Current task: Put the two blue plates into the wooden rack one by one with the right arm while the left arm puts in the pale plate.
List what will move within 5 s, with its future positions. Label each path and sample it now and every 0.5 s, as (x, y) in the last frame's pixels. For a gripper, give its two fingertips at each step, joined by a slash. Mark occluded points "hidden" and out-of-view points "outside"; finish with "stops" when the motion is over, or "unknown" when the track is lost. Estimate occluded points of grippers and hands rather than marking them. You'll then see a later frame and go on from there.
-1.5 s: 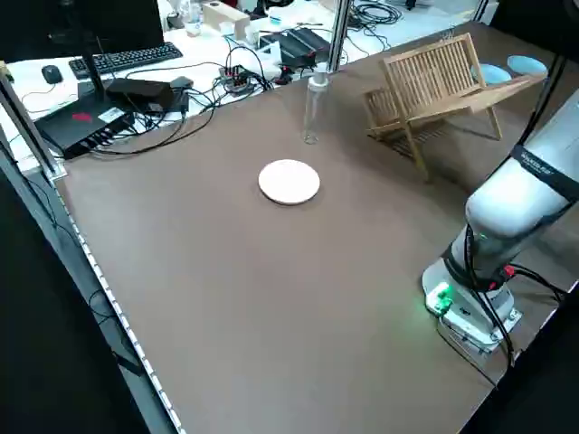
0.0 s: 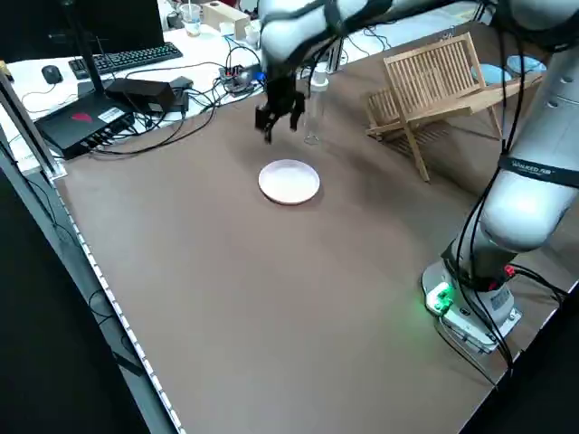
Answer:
pale plate: (289, 182) (288, 182) (288, 182) (299, 173) (319, 158) (366, 124) (424, 82) (448, 71) (450, 80) (450, 88) (448, 96)
left gripper: (269, 143)/(294, 129) (266, 168)/(282, 158) (263, 193)/(271, 186) (272, 189)/(276, 184) (289, 168)/(293, 163) (340, 133)/(344, 128) (403, 93)/(407, 88) (431, 81)/(435, 77) (435, 88)/(439, 85) (410, 82)/(420, 77) (374, 72)/(393, 64)

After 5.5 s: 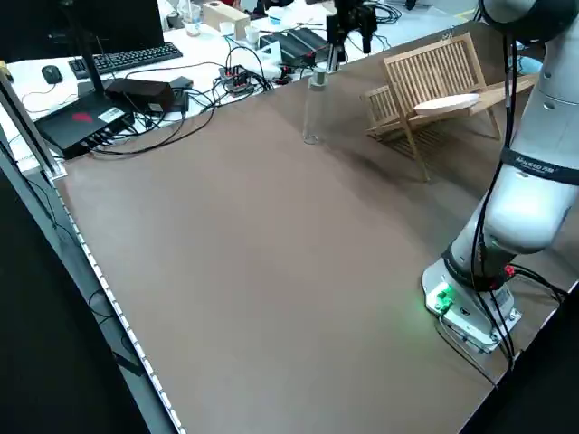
blue plate: hidden hidden (498, 55) (494, 71) (490, 84) stops
left gripper: (341, 61)/(367, 52) outside outside outside (324, 23)/(352, 15) (324, 24)/(352, 15) (325, 24)/(353, 16) (325, 27)/(353, 19) (326, 31)/(354, 23) stops
right gripper: outside outside (522, 44)/(525, 40) (515, 56)/(522, 52) (510, 61)/(520, 58) (512, 44)/(522, 43) (514, 27)/(524, 27) (519, 34)/(531, 34) (525, 45)/(537, 45) (530, 55)/(544, 55) (531, 59)/(543, 59)

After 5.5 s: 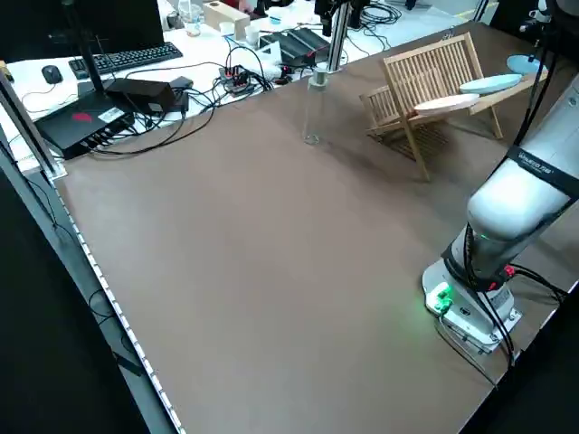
blue plate: (527, 66) (529, 59) (532, 51) (534, 42) (536, 29) (534, 20) (527, 25) (521, 42) (517, 52) (513, 63) (509, 70)
right gripper: (531, 61)/(541, 62) (533, 53)/(541, 54) (536, 45)/(542, 45) (540, 35)/(544, 36) (548, 25)/(552, 24) (550, 16)/(554, 13) (543, 18)/(547, 14) (534, 33)/(539, 30) (530, 44)/(535, 41) (526, 55)/(531, 51) (523, 62)/(527, 59)

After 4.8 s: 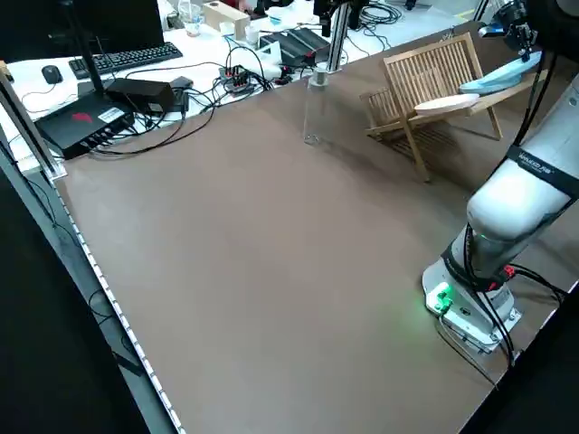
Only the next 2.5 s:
blue plate: (510, 70) (508, 70) (498, 76) (489, 81) stops
right gripper: (524, 61)/(528, 58) (521, 63)/(526, 60) (521, 62)/(527, 59) (521, 58)/(529, 56) (526, 24)/(532, 21) outside

